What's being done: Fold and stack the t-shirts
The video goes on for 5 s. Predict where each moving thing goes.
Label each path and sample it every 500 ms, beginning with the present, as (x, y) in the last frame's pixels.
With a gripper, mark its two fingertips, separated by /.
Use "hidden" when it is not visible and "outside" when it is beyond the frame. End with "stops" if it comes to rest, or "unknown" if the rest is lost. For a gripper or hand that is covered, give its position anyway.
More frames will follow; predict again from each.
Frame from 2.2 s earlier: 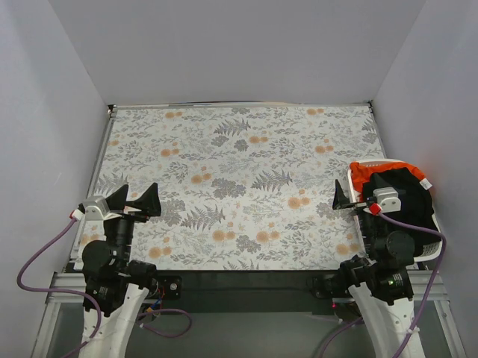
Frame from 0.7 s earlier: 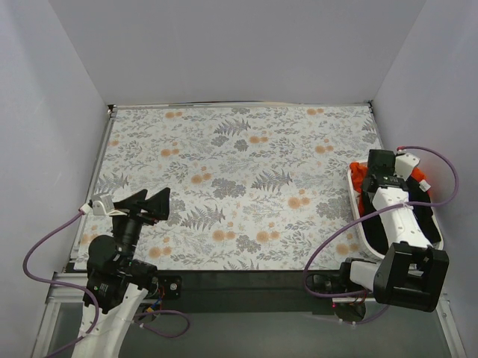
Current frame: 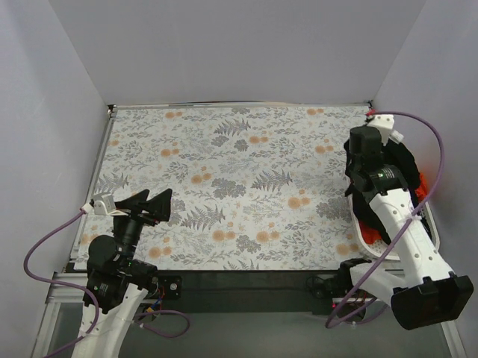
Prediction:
black t-shirt: (386, 186) (288, 160) (213, 158) (248, 181) (248, 181) (248, 181) (246, 179) (237, 169) (229, 161) (226, 166) (222, 171)
robot's left gripper: (148, 189)/(171, 188) (151, 188)/(174, 187) (159, 189)/(183, 187) (187, 190)/(208, 189) (246, 174)/(266, 176) (255, 174)/(274, 175) (257, 167)/(275, 168) (259, 151)/(261, 151) (196, 89)/(200, 89) (192, 116)/(195, 116) (174, 117)/(178, 117)
robot's right gripper: (365, 156)/(366, 156) (255, 115)/(256, 115) (249, 126)/(251, 125) (291, 167)/(312, 168) (300, 180)/(323, 182) (306, 181)/(327, 184) (302, 184)/(323, 186) (298, 185)/(318, 186) (278, 182)/(295, 179) (251, 199)/(265, 194) (262, 194)/(262, 194)

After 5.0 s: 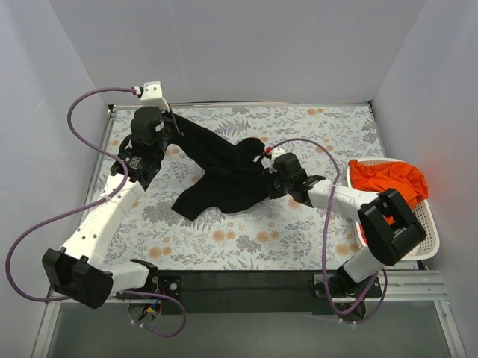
black t-shirt: (222, 171) (239, 150) (252, 167) (248, 171) (246, 169) (246, 168) (246, 166) (236, 174) (240, 175) (243, 177) (243, 170)
robot's left gripper: (172, 117)/(176, 117) (136, 98)/(139, 97) (166, 161)/(169, 161) (163, 151)/(165, 150) (160, 152)/(162, 150) (159, 154)/(161, 152) (157, 156)/(160, 154) (143, 153)/(145, 151) (156, 135)/(162, 122) (164, 161)/(177, 147) (190, 187)/(207, 177)
robot's right gripper: (265, 190)/(265, 190) (320, 101)/(320, 101) (284, 137)/(292, 131) (250, 193)/(261, 183) (230, 219)/(241, 207) (223, 210)/(239, 198) (233, 199)/(233, 199) (260, 177)/(260, 177) (262, 188)/(262, 188) (265, 198)/(265, 198) (265, 201)/(265, 200)

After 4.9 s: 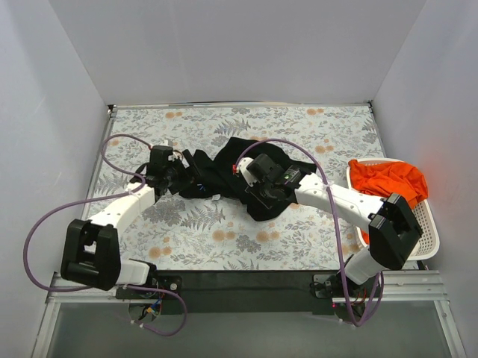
black t-shirt: (243, 177) (243, 143) (229, 137) (233, 175) (241, 193) (241, 190) (240, 184) (239, 179) stops
robot's left gripper: (188, 184)/(205, 174) (195, 169)/(198, 168) (177, 87)/(180, 86) (155, 196)/(165, 180) (159, 201)/(173, 185) (166, 206)/(173, 197) (161, 175)/(164, 172) (146, 167)/(163, 154) (191, 163)/(209, 156) (207, 168)/(219, 165) (206, 172)/(209, 171)
robot's right gripper: (264, 200)/(265, 199) (277, 178)/(277, 178) (294, 91)/(294, 91) (289, 191)/(297, 186) (285, 205)/(299, 200) (290, 197)/(301, 197) (298, 185)/(305, 188) (300, 187)/(312, 189) (280, 196)/(297, 192) (277, 201)/(294, 196) (278, 200)/(295, 196)

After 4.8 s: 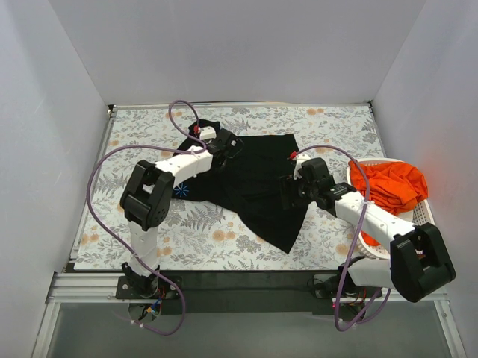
black t-shirt: (239, 177) (240, 180) (234, 195) stops
robot's left gripper: (209, 171)/(211, 170) (191, 185)/(194, 184) (173, 231)/(185, 222) (191, 202)/(207, 195) (209, 193)/(224, 193) (205, 192)/(216, 193) (203, 195)/(212, 196) (208, 196)/(214, 196) (203, 189)/(205, 189) (178, 217)/(183, 213) (183, 217)/(196, 206)
robot's right gripper: (278, 201)/(295, 197) (278, 198)/(294, 193) (275, 204)/(291, 198) (274, 206)/(290, 200) (275, 209)/(291, 203) stops

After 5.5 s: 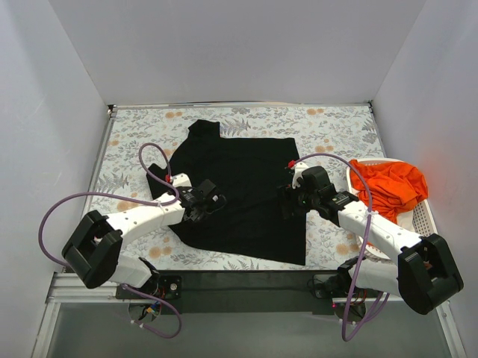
black t-shirt: (234, 196) (234, 196) (234, 196) (234, 196) (235, 192) (237, 182) (237, 181) (237, 181) (236, 181) (211, 148) (202, 133)
robot's left gripper: (181, 222)/(196, 216) (181, 226)/(189, 223) (182, 226)/(189, 224) (185, 227)/(189, 225) (194, 209)/(197, 208) (173, 165)/(175, 163) (165, 170)/(168, 169) (166, 170)/(168, 169) (166, 174)/(168, 173) (129, 103)/(131, 101) (32, 59)/(35, 57)
robot's right gripper: (276, 211)/(291, 205) (276, 211)/(291, 206) (276, 211)/(291, 206) (276, 213)/(291, 208) (277, 212)/(292, 207) (285, 175)/(301, 172) (300, 209)/(319, 208) (300, 232)/(317, 232) (303, 235)/(304, 235) (314, 133)/(314, 133) (376, 93)/(377, 93)

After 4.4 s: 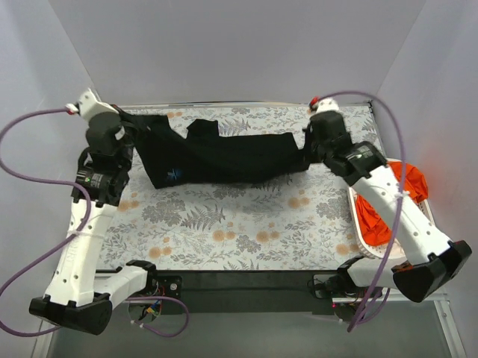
black t-shirt: (213, 154) (202, 123) (205, 172) (243, 209) (245, 192) (245, 193) (245, 194) (245, 200) (245, 204) stops
robot's left gripper: (139, 118)/(141, 116) (49, 62)/(52, 60) (68, 23)/(71, 21) (180, 113)/(183, 113) (188, 115)/(190, 114) (184, 118)/(186, 117) (179, 126)/(181, 125) (179, 146)/(180, 144) (182, 166)/(183, 164) (181, 163)/(183, 161) (181, 187)/(186, 178)
robot's right gripper: (308, 151)/(308, 151) (370, 92)/(370, 92) (361, 89)/(361, 89) (325, 137)/(326, 136) (329, 129)/(329, 129) (331, 130)/(331, 130) (333, 134)/(333, 134) (335, 144)/(335, 144) (335, 155)/(336, 155) (336, 155)/(337, 155) (332, 161)/(338, 162)

